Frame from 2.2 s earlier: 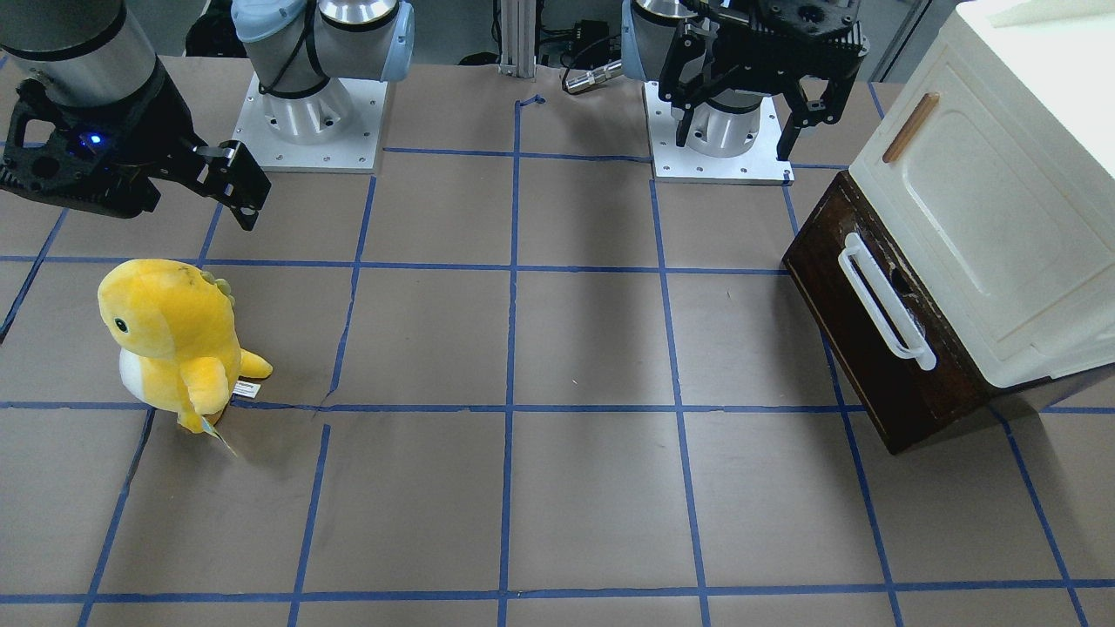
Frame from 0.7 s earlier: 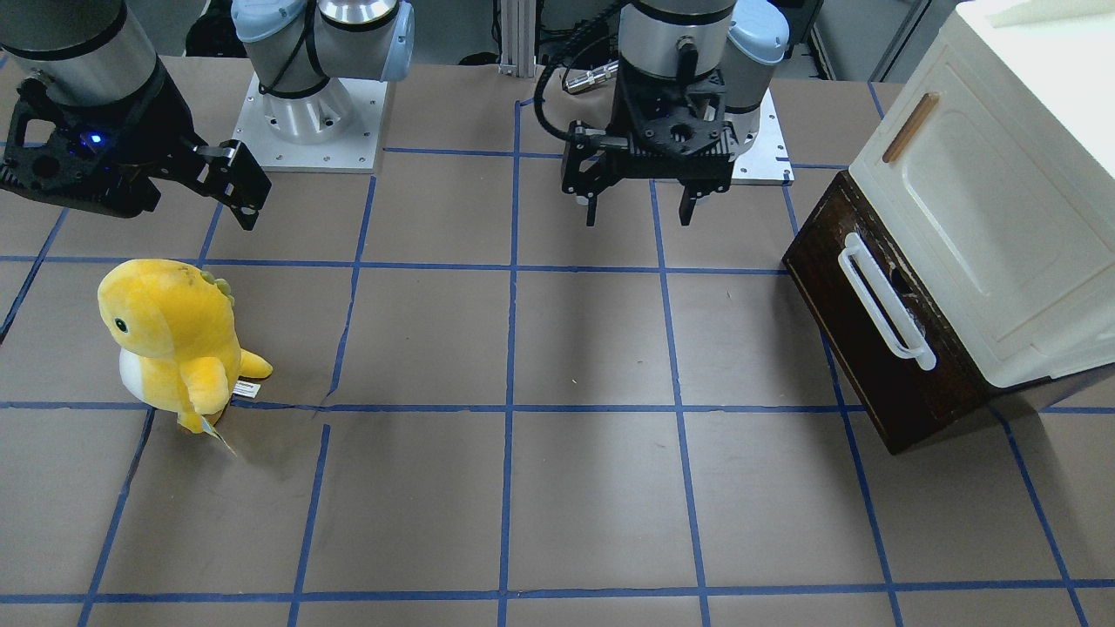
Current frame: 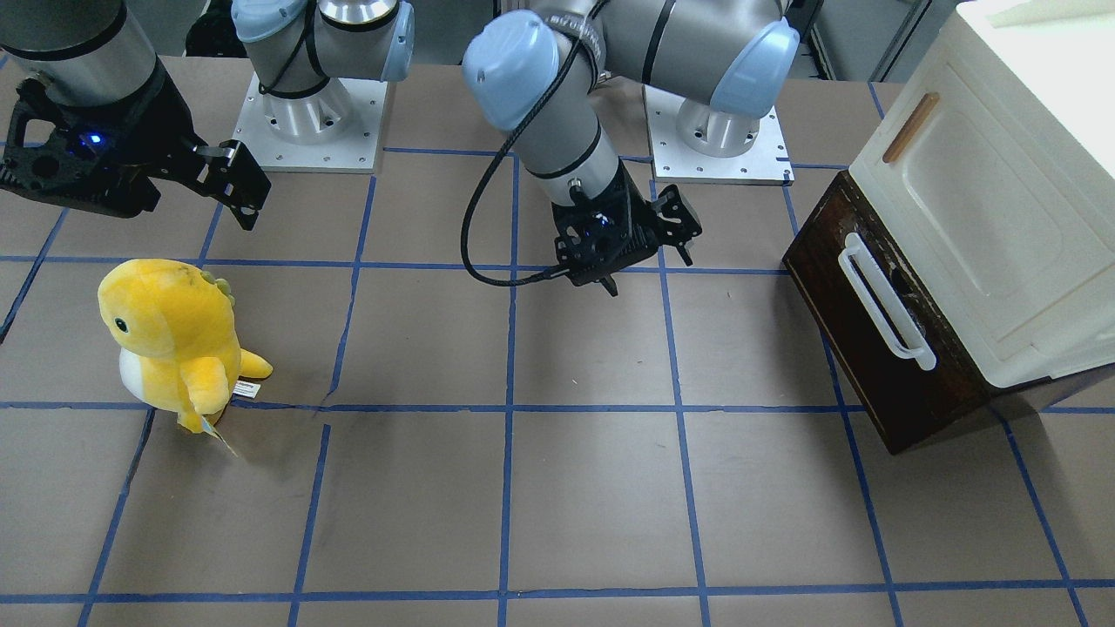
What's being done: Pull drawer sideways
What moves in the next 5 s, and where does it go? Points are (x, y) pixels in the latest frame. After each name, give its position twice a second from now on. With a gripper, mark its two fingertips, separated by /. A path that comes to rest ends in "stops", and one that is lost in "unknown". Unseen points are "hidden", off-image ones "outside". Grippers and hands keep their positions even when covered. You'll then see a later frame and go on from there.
robot's left gripper: (707, 269)/(644, 301) (772, 284)/(720, 321) (832, 289)/(782, 324) (867, 301)/(820, 333) (887, 304)/(846, 330) (904, 298)/(860, 323) (900, 295)/(860, 318) (902, 294)/(866, 314) (902, 296)/(871, 314) stops

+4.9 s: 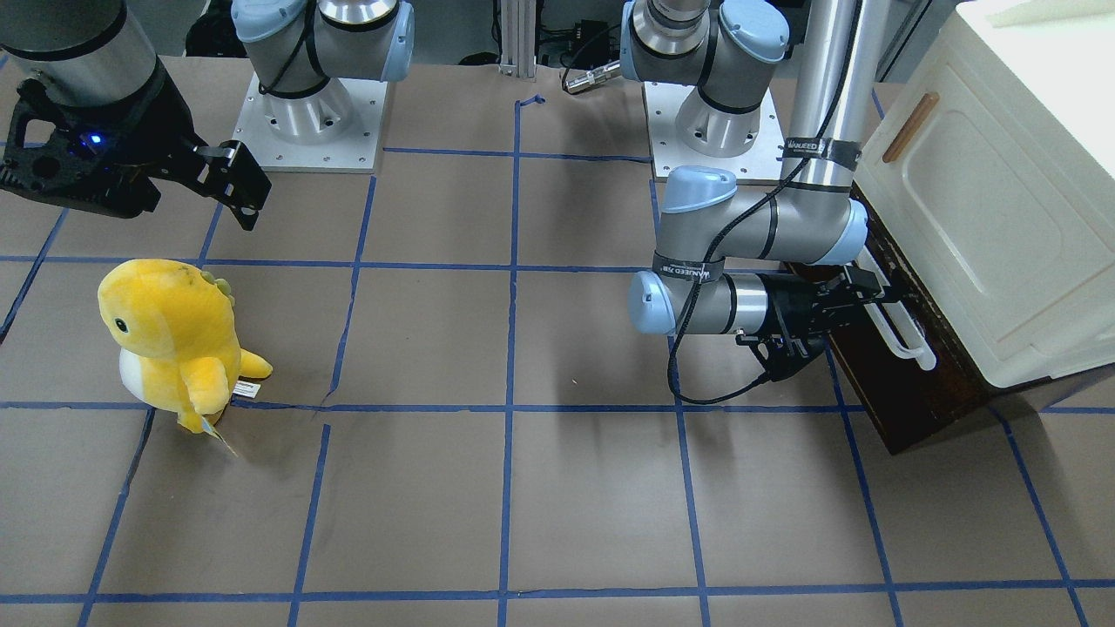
dark brown drawer with white handle: (948, 293) (948, 293) (948, 293) (945, 295) (942, 296) (939, 297) (936, 297) (933, 299) (932, 301) (923, 303) (916, 305)
robot's left gripper: (898, 292)/(874, 312) (891, 299)/(880, 309) (890, 301)/(882, 307) (889, 303)/(880, 310) (880, 308)/(871, 315) (871, 313)/(863, 320) (869, 313)/(861, 320) (870, 313)/(861, 319) (869, 318)/(861, 324) (858, 321)/(849, 327) (852, 322)/(843, 328)

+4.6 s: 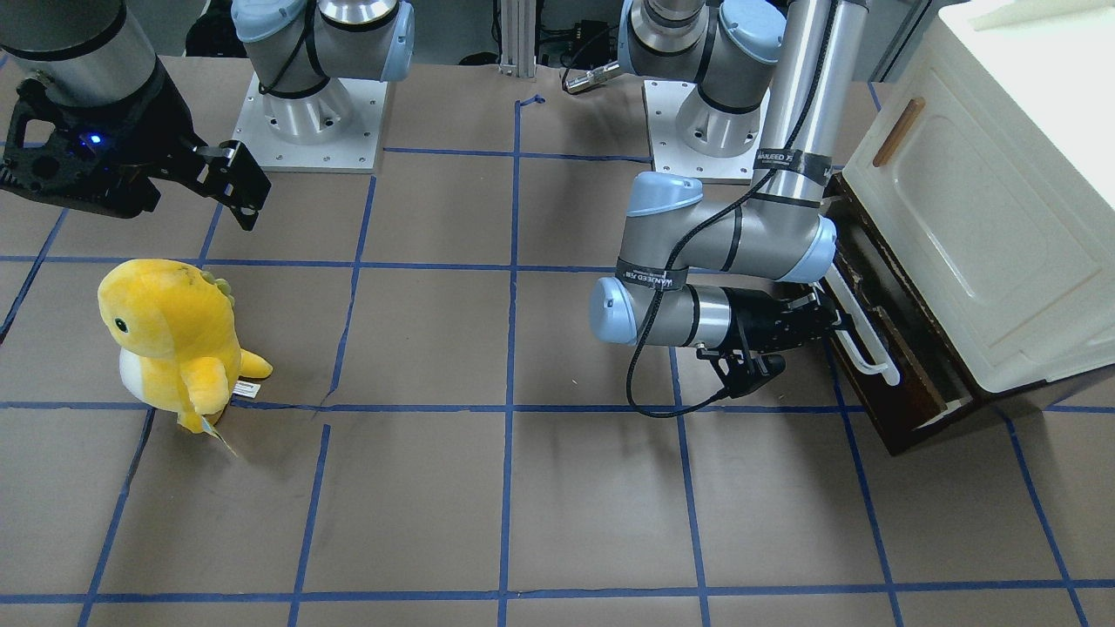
dark brown drawer with white handle: (922, 303) (915, 305) (909, 307) (901, 309) (894, 311) (887, 312) (883, 313) stops
robot's left gripper: (856, 321)/(848, 328) (851, 322)/(843, 329) (840, 327)/(832, 334) (828, 333)/(820, 339) (821, 334)/(813, 341) (811, 336)/(803, 342) (806, 336)/(797, 343) (804, 338)/(796, 344) (805, 336)/(792, 346) (810, 330)/(782, 351) (798, 319)/(761, 336)

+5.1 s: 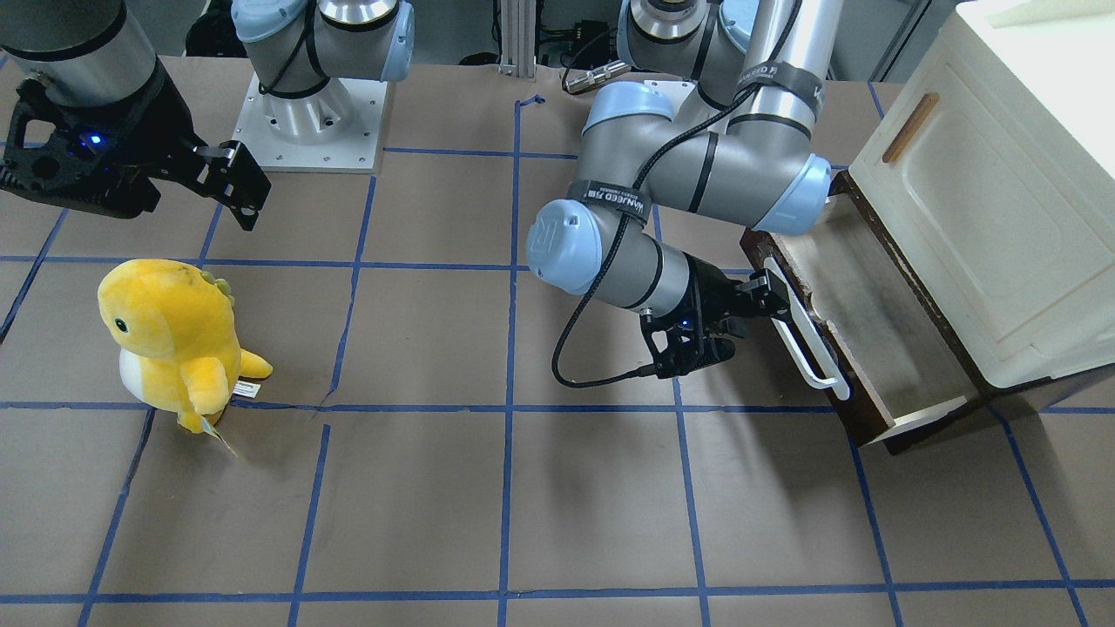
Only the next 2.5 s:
robot's left gripper: (792, 314)/(751, 331) (770, 275)/(720, 286) (781, 207)/(710, 210) (795, 187)/(711, 178) (822, 196)/(732, 183) (825, 214)/(734, 204)

